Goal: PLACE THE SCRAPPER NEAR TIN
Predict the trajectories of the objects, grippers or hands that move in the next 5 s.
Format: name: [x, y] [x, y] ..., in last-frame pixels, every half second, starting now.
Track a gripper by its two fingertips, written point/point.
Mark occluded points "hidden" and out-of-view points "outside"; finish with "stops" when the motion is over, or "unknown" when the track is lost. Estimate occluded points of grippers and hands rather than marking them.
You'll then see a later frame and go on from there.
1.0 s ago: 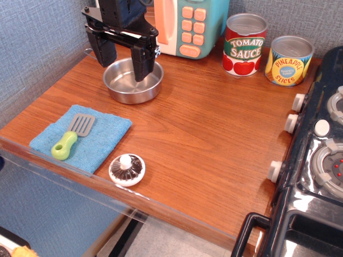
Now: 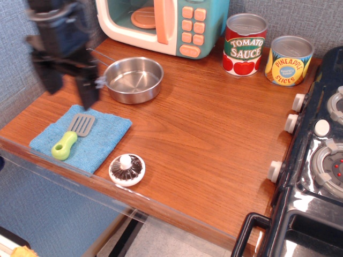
grey spatula with green handle: [73, 135] [73, 135] [73, 135] [72, 135] [70, 133] [77, 120] [106, 67] [184, 102] [206, 102] stops
black robot gripper: [53, 92]/[88, 108] [40, 114]/[75, 128] [33, 135]/[66, 150] [35, 143]/[65, 157] [40, 149]/[57, 158] [48, 137]/[66, 145] [77, 88]/[96, 95] [159, 118]/[178, 125] [185, 116]/[204, 123] [179, 109]/[209, 120] [148, 63]/[185, 71]

